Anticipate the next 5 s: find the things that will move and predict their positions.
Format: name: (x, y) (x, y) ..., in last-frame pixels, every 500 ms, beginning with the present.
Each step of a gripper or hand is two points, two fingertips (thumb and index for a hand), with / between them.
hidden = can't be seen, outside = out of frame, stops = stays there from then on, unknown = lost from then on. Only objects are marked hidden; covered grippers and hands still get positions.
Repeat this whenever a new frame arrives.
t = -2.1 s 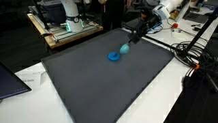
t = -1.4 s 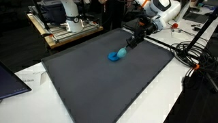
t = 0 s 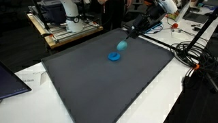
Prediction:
teal spoon with black handle: (123, 44) (123, 42) (124, 42) (125, 47) (126, 53) (128, 55) (131, 56) (131, 55) (131, 54) (130, 53) (129, 53)
hand on the left: (105, 1)/(103, 4) (106, 2)/(103, 4) (106, 2)/(104, 5) (106, 2)/(104, 5) (106, 2)/(104, 5) (105, 2)/(103, 5) (104, 2)/(102, 5) (103, 2)/(100, 4) (101, 1)/(99, 4) (99, 1)/(97, 2) (99, 1)/(97, 2)
hand on the right: (127, 5)/(128, 8) (128, 5)/(129, 8) (128, 5)/(129, 8) (123, 4)/(122, 7) (113, 3)/(111, 7) outside outside outside outside outside (120, 6)/(118, 9)
gripper: (130, 33)/(132, 35) (127, 32)/(131, 32) (128, 32)/(132, 32) (127, 36)/(133, 35) (126, 46)/(132, 44) (127, 49)/(134, 47) (128, 50)/(134, 47) (126, 50)/(133, 46) (128, 48)/(135, 44) (127, 47)/(133, 43) (124, 44)/(131, 41)

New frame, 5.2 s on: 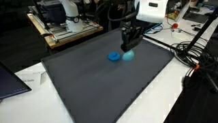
teal spoon with black handle: (129, 53) (129, 52) (125, 51) (120, 50) (114, 52) (109, 53) (105, 53) (105, 51) (114, 48) (121, 44) (122, 40)
hand on the left: (98, 1)/(96, 2) (102, 1)/(100, 4) (103, 1)/(101, 4) (103, 1)/(100, 4) (102, 1)/(100, 3) (102, 1)/(99, 3) (102, 1)/(99, 3) (101, 1)/(98, 3) (102, 1)/(99, 3) (103, 1)/(100, 3) outside
hand on the right: (120, 6)/(118, 9) outside outside outside outside (124, 4)/(125, 7) (124, 4)/(125, 7) (124, 4)/(125, 7) (125, 5)/(125, 8) stops
gripper: (126, 46)/(132, 42) (126, 46)/(133, 42) (122, 44)/(128, 41) (117, 45)/(124, 41) (107, 49)/(114, 44) (100, 53)/(106, 47) (95, 56)/(100, 50) (94, 55)/(98, 49) (102, 51)/(107, 43) (115, 43)/(121, 37) (115, 35)/(121, 30)

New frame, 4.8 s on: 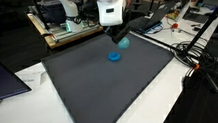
teal spoon with black handle: (123, 41) (121, 40) (119, 39) (116, 40) (114, 41) (112, 42) (112, 42) (114, 40) (113, 40) (112, 40) (114, 39)
gripper: (116, 38)/(122, 32) (113, 32)/(119, 28) (113, 33)/(120, 29) (109, 34)/(115, 32) (104, 36)/(110, 33) (105, 35)/(111, 32) (106, 34)/(111, 32) (109, 31)/(114, 29) (108, 30)/(113, 28) (106, 31)/(110, 29) (108, 31)/(113, 28)

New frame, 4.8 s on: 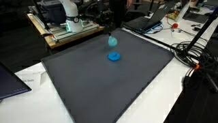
teal spoon with black handle: (112, 40) (116, 38) (116, 36) (115, 27) (115, 31) (115, 39) (115, 45) (116, 48) (117, 51) (118, 53) (118, 53)
hand on the right: (127, 5)/(127, 9) (126, 5)/(127, 9) (126, 5)/(127, 9) (127, 5)/(127, 9) outside outside outside outside outside (113, 2)/(115, 5) outside
gripper: (107, 31)/(111, 29) (110, 29)/(115, 27) (110, 28)/(114, 26) (111, 15)/(115, 14) (113, 15)/(117, 15) (116, 30)/(118, 29) (117, 40)/(119, 38) (120, 46)/(122, 43) (120, 49)/(123, 46) (120, 50)/(124, 47) (118, 49)/(124, 47)

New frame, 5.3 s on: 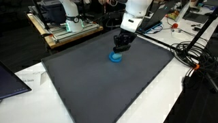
teal spoon with black handle: (119, 54) (118, 53) (117, 53) (119, 53) (124, 54) (131, 60) (132, 60) (127, 53) (120, 46) (116, 45) (113, 45)
gripper: (118, 49)/(123, 48) (116, 48)/(123, 48) (116, 48)/(122, 48) (116, 47)/(123, 47) (121, 47)/(127, 47) (128, 53)/(135, 54) (129, 51)/(135, 53) (123, 44)/(129, 46) (117, 36)/(122, 39) (114, 35)/(119, 38) (110, 36)/(116, 39)

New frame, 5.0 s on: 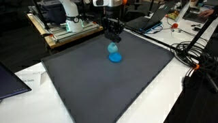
teal spoon with black handle: (113, 45) (107, 45) (105, 44) (105, 44) (106, 48) (107, 53) (105, 55) (111, 54) (117, 52) (118, 50) (117, 48)
gripper: (110, 36)/(116, 39) (103, 37)/(109, 39) (98, 37)/(105, 37) (97, 37)/(104, 36) (99, 43)/(106, 42) (99, 47)/(105, 47) (97, 50)/(103, 51) (101, 50)/(108, 51) (112, 46)/(119, 47) (115, 42)/(122, 44) (116, 39)/(123, 41)

